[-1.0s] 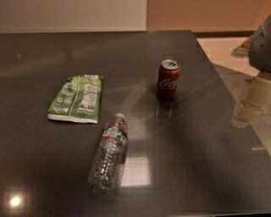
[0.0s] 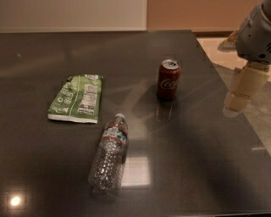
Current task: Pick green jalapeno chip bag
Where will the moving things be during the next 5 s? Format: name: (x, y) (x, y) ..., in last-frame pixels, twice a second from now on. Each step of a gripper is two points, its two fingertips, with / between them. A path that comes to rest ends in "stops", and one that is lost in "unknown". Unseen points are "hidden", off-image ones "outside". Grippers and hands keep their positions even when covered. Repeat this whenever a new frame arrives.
robot gripper: (229, 115)/(220, 48) (204, 105)/(193, 43) (180, 95)/(166, 37) (156, 88)/(141, 35) (135, 88)/(119, 42) (119, 88)/(105, 47) (108, 89)/(94, 52) (102, 93)/(90, 57) (96, 100)/(84, 64) (92, 98)/(84, 72) (88, 97)/(84, 80)

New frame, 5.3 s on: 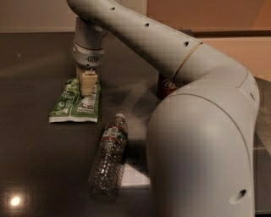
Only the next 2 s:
green jalapeno chip bag: (78, 102) (82, 99) (83, 88) (84, 73) (85, 58)
robot gripper: (86, 96)/(83, 86) (89, 88)/(86, 80) (91, 75)/(88, 67) (94, 59)/(91, 51) (96, 43)/(93, 35)

